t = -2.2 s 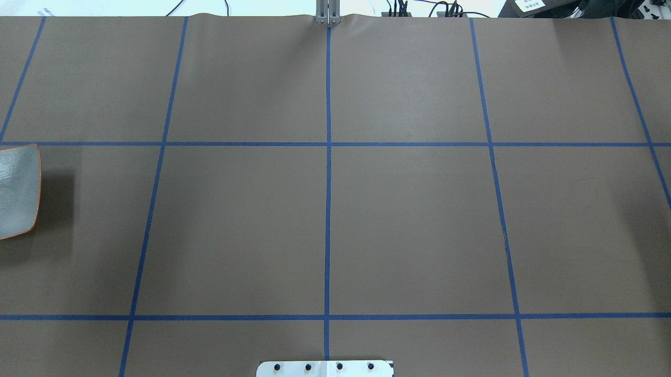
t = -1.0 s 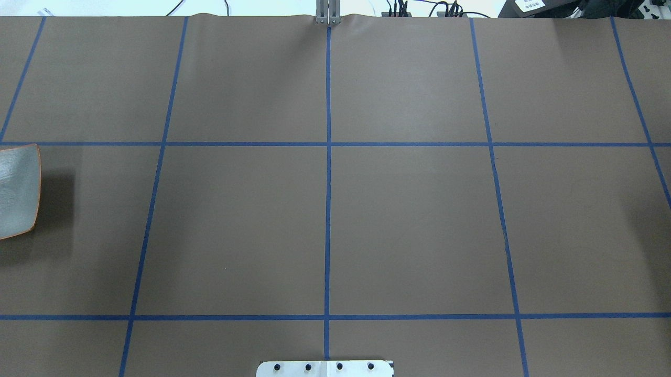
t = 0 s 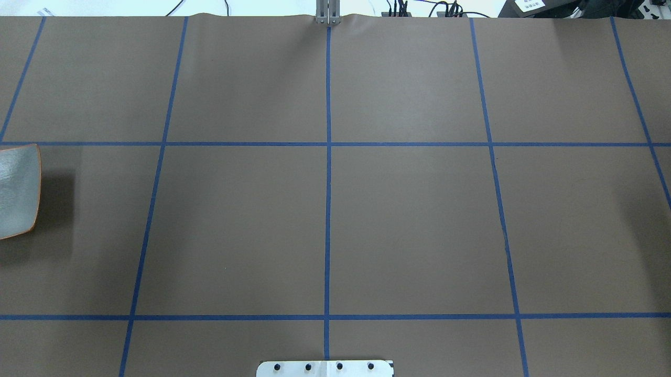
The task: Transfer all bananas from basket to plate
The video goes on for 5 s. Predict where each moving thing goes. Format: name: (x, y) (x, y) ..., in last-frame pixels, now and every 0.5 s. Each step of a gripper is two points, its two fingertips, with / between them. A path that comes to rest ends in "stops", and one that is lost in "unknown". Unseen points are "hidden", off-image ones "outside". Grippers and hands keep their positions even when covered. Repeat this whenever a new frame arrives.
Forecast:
straighter yellow banana: hidden hidden (663, 93) (589, 108) (472, 119) (401, 138) (374, 149) (357, 154) (343, 158) (340, 160) (338, 161)
robot's left gripper: outside outside outside (38, 94)/(76, 87) (133, 100)/(170, 87) (187, 104)/(219, 90) (231, 106)/(262, 84) (273, 123)/(299, 88) (285, 128)/(308, 91) (299, 132)/(322, 95) (306, 134)/(327, 97)
robot's right gripper: outside outside outside (541, 123)/(561, 122) (433, 136)/(453, 137) (389, 149)/(409, 152) (363, 160)/(383, 164) (337, 168)/(356, 172) (328, 169)/(347, 174) (324, 171)/(343, 176) (322, 172)/(342, 177)

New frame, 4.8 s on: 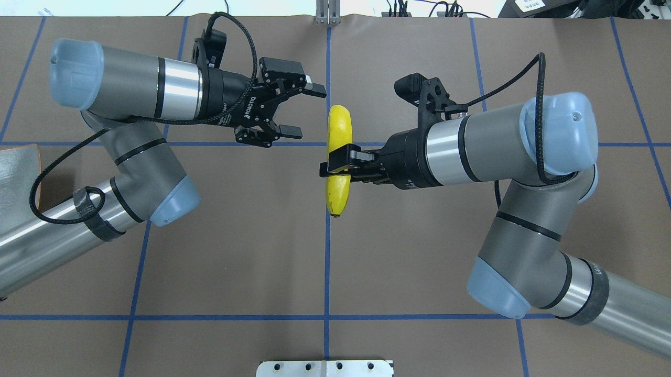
straighter yellow banana: (339, 160) (338, 161) (336, 162) (335, 164) (334, 167) (326, 170) (237, 157) (125, 152) (60, 161) (6, 157) hidden
robot's left gripper: (302, 132)/(324, 95) (310, 139)/(333, 103) (325, 146)/(348, 110) (331, 146)/(352, 113) (342, 141)/(352, 126) (338, 146)/(349, 131) (261, 137)/(271, 125) (135, 131)/(145, 122) (56, 142)/(68, 135) (9, 143)/(26, 140) outside
robot's right gripper: (323, 172)/(342, 176) (321, 172)/(341, 177) (320, 173)/(340, 178) (318, 175)/(337, 180) (318, 175)/(337, 179) (323, 170)/(360, 179) (378, 164)/(412, 175) (434, 154)/(466, 167) (452, 151)/(484, 165) stops

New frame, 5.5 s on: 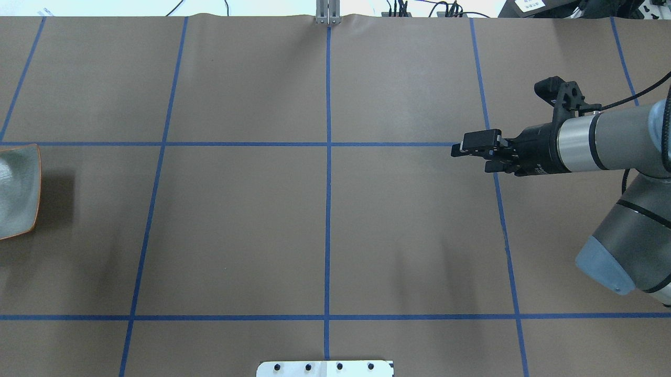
robot's left gripper: outside outside outside outside/(0, 179) outside/(17, 165) outside/(33, 155) outside/(35, 154) outside/(37, 153) stops
robot's right gripper: (453, 152)/(485, 167) (455, 153)/(487, 167) (460, 154)/(491, 168) (481, 156)/(513, 171) (550, 153)/(583, 166) (669, 148)/outside outside outside outside outside outside

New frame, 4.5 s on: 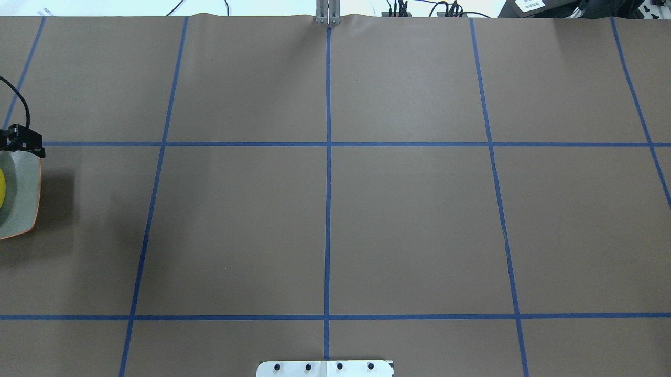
curved yellow banana: hidden hidden hidden hidden hidden hidden hidden hidden (664, 82) (618, 83) (529, 86)
robot's left gripper: outside/(42, 154) outside/(42, 154) outside/(42, 155) outside/(42, 154) outside/(43, 154) outside/(43, 154) outside/(43, 153) (3, 158)/(46, 151) (40, 132)/(81, 123) (126, 116)/(163, 102) (195, 107)/(232, 87)
robot's right gripper: outside outside outside outside outside outside outside outside outside outside (574, 92)/(589, 96)

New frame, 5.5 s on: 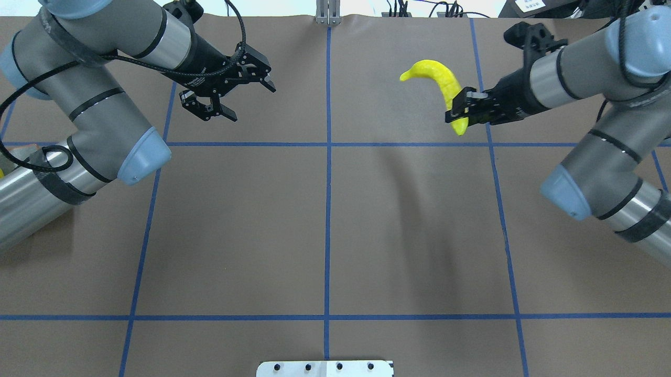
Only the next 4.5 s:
curved yellow banana: (445, 89) (392, 114) (343, 138) (329, 145) (321, 152) (313, 150) (307, 148) (306, 148) (300, 150) (233, 171)
robot's left gripper: (236, 116)/(271, 90) (267, 119)/(302, 89) (286, 127)/(319, 94) (292, 132)/(323, 98) (284, 137)/(315, 102) (278, 138)/(309, 105) (285, 139)/(313, 109) (299, 132)/(311, 118) (294, 134)/(307, 120) (233, 151)/(247, 141)
robot's right gripper: (451, 118)/(466, 122) (376, 153)/(391, 157) (344, 171)/(360, 174) (328, 176)/(346, 179) (321, 188)/(339, 191) (312, 186)/(331, 188) (305, 183)/(325, 185) (305, 183)/(324, 185) (305, 183)/(348, 188) (354, 174)/(397, 181)

